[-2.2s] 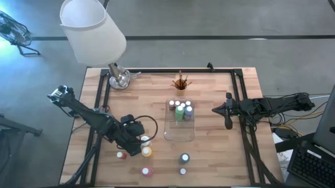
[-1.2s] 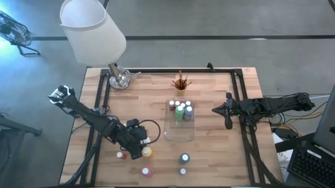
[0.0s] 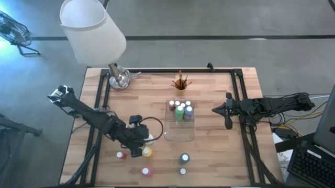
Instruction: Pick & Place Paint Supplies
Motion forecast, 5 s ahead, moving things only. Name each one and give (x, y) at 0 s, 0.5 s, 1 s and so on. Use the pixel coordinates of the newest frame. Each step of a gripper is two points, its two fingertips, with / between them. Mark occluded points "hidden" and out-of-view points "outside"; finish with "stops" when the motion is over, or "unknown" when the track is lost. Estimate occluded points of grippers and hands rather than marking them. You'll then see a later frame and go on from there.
large white paint bottle: (149, 139) (155, 129) (164, 118) (168, 114) (170, 113) stops
robot's left gripper: (149, 135)/(149, 140) (154, 124)/(153, 130) (162, 112)/(161, 117) (168, 108)/(168, 113) (170, 107)/(170, 112) (171, 106)/(171, 111) (171, 106)/(171, 111) (170, 104)/(170, 111) (164, 96)/(164, 104) (151, 111)/(152, 120) (135, 120)/(138, 128)

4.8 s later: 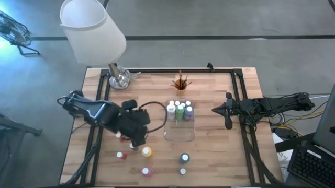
robot's left gripper: (144, 118)/(146, 127) (121, 118)/(126, 124) (119, 121)/(123, 127) (120, 122)/(125, 127) (122, 124)/(127, 129) (124, 123)/(128, 128) (124, 123)/(128, 128) (124, 124)/(128, 129) stops

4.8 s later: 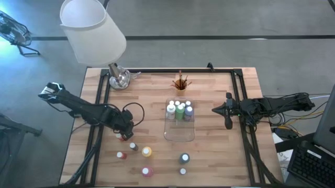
small maroon paint bottle: hidden hidden hidden (164, 118) (174, 118) hidden hidden hidden hidden hidden hidden
robot's left gripper: (125, 125)/(127, 128) (131, 123)/(133, 127) (145, 115)/(147, 120) (164, 115)/(164, 120) (172, 113)/(172, 117) (171, 113)/(171, 118) (168, 114)/(169, 118) (168, 115)/(169, 119) (168, 115)/(169, 121) (168, 114)/(169, 120) (167, 110)/(168, 117)

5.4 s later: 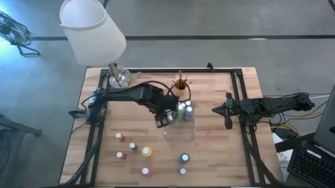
robot's left gripper: (160, 107)/(162, 114) (154, 123)/(155, 130) (146, 137)/(148, 145) (123, 134)/(127, 140) (113, 131)/(118, 135) (116, 132)/(121, 136) (116, 133)/(121, 137) (116, 134)/(121, 138) (117, 134)/(121, 138) (117, 134)/(120, 137) (123, 132)/(126, 135)

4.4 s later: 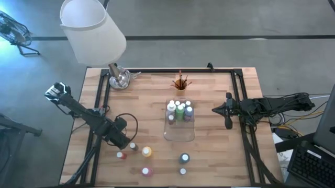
small red paint bottle: hidden hidden (143, 121) (160, 124) (173, 125) (176, 124) hidden hidden hidden hidden (176, 120)
robot's left gripper: (118, 134)/(121, 137) (121, 134)/(124, 137) (139, 118)/(141, 122) (160, 118)/(160, 124) (168, 118)/(169, 123) (173, 118)/(174, 122) (173, 114)/(174, 118) (174, 115)/(175, 119) (174, 114)/(176, 120) (169, 110)/(170, 117) (163, 111)/(165, 118)

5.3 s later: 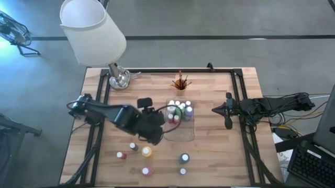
large dark paint bottle: (184, 158) (184, 158) (184, 158) (184, 158) (184, 158) (184, 158) (184, 158) (185, 158) (184, 156) (180, 144) (177, 131)
robot's left gripper: (158, 112)/(160, 120) (170, 130)/(170, 138) (174, 139)/(174, 146) (179, 143)/(178, 152) (181, 148)/(179, 158) (184, 151)/(181, 160) (188, 153)/(184, 162) (189, 153)/(186, 160) (186, 154)/(185, 159) (185, 136)/(185, 141) (178, 121)/(179, 126)

